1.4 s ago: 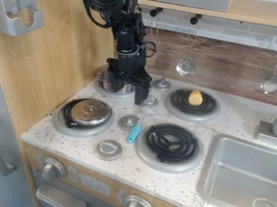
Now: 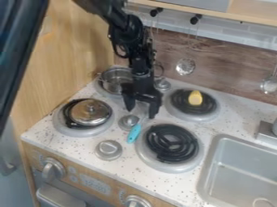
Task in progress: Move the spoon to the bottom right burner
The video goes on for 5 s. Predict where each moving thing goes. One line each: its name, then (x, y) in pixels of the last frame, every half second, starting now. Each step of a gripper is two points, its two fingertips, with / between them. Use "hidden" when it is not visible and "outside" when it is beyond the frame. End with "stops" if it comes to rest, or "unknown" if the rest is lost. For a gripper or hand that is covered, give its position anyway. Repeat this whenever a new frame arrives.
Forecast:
spoon with blue handle: (140, 122) (140, 121) (140, 119) (143, 120) (147, 121) (150, 122) (150, 121) (149, 119) (148, 119) (152, 120) (159, 121)
black robot gripper: (130, 111)/(151, 118) (134, 115)/(149, 121) (140, 116)/(147, 120) (146, 112)/(157, 118) (152, 108)/(168, 117) (156, 106)/(175, 117) (155, 111)/(174, 122) (148, 106)/(166, 116) (148, 108)/(164, 117) (153, 109)/(168, 119) (161, 109)/(177, 120)

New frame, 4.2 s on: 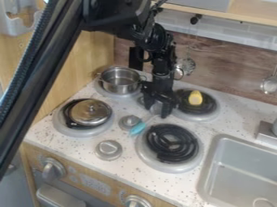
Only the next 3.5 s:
spoon with blue handle: (148, 119) (155, 120) (162, 121) (171, 123) (169, 128) (168, 131) stops
black robot gripper: (148, 109)/(163, 118) (156, 109)/(172, 119) (165, 110)/(180, 121) (175, 111)/(190, 123) (173, 116)/(188, 129) (171, 118)/(187, 131) (165, 115)/(185, 129) (162, 108)/(185, 122)

